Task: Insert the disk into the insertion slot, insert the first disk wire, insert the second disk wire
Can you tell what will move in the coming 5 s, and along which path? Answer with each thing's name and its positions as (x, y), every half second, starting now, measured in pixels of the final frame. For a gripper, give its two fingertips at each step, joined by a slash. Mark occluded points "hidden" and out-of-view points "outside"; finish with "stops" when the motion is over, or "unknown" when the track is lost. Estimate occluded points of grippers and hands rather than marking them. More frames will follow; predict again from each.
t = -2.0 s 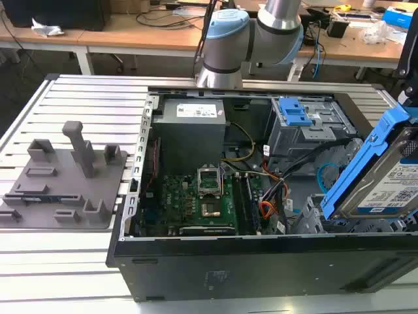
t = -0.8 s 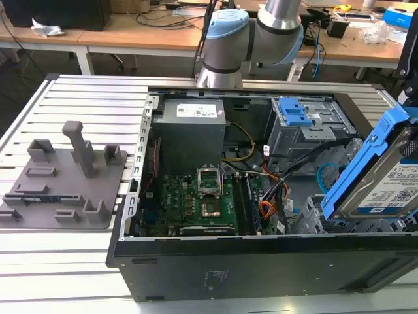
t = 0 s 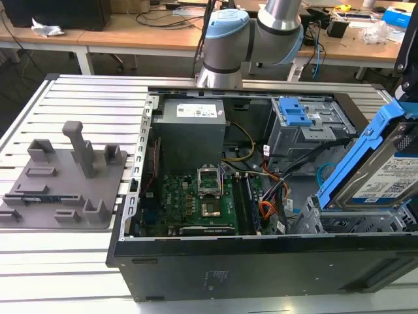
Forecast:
hard disk in blue caddy: (390, 160) (388, 155) (386, 150) (391, 149) (397, 150) (391, 145) (389, 147) (387, 150) (387, 151) stops
gripper: (390, 131)/(405, 152) (386, 124)/(399, 145) (386, 123)/(399, 144) (389, 123)/(402, 144) (397, 123)/(411, 144) (390, 118)/(403, 137) (387, 122)/(400, 141) (383, 124)/(396, 142) (383, 124)/(396, 143) stops

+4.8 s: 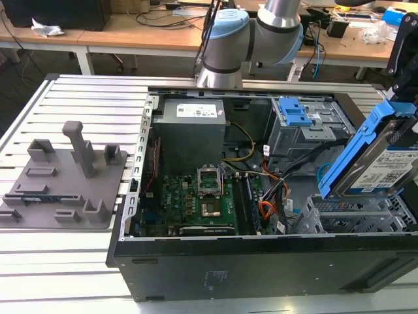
hard disk in blue caddy: (387, 153) (387, 154) (387, 155) (385, 157) (383, 160) (380, 163) (378, 167) (375, 170) (372, 173) (364, 181) (353, 193)
gripper: (384, 127)/(397, 145) (384, 127)/(397, 146) (383, 128)/(396, 147) (382, 130)/(395, 148) (380, 134)/(392, 152) (378, 137)/(391, 155) (377, 141)/(389, 160) (375, 144)/(387, 163) (371, 151)/(382, 169) (365, 160)/(375, 177) (363, 157)/(377, 180)

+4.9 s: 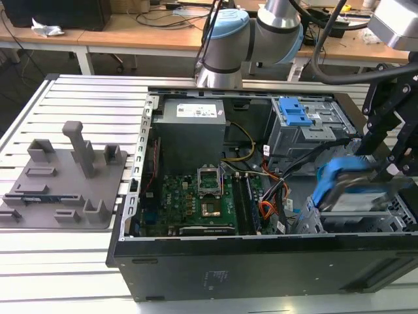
hard disk in blue caddy: (355, 190) (346, 206) (340, 216) stops
gripper: (363, 157)/(377, 180) (362, 155)/(378, 182) (362, 155)/(378, 182) (362, 155)/(378, 182) (362, 155)/(378, 182) (362, 155)/(378, 182) (361, 153)/(377, 179) (373, 160)/(392, 186) (375, 160)/(390, 186) (367, 147)/(380, 171) (358, 135)/(370, 156)

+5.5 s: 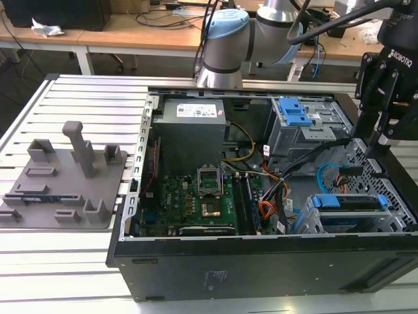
gripper: (363, 140)/(377, 159) (369, 146)/(384, 164) (372, 144)/(387, 163) (377, 148)/(392, 166) (373, 144)/(388, 160) (369, 148)/(383, 163) (365, 151)/(379, 167) (356, 151)/(369, 165) (358, 153)/(370, 168) (356, 158)/(368, 172) (354, 159)/(366, 173)

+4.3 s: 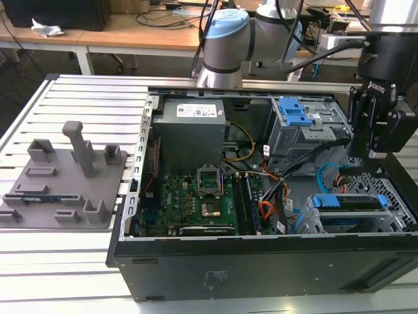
gripper: (358, 156)/(369, 170) (355, 159)/(367, 173) (354, 162)/(366, 175) (353, 161)/(365, 174) (353, 162)/(365, 174) (352, 161)/(364, 174) (351, 162)/(363, 174) stops

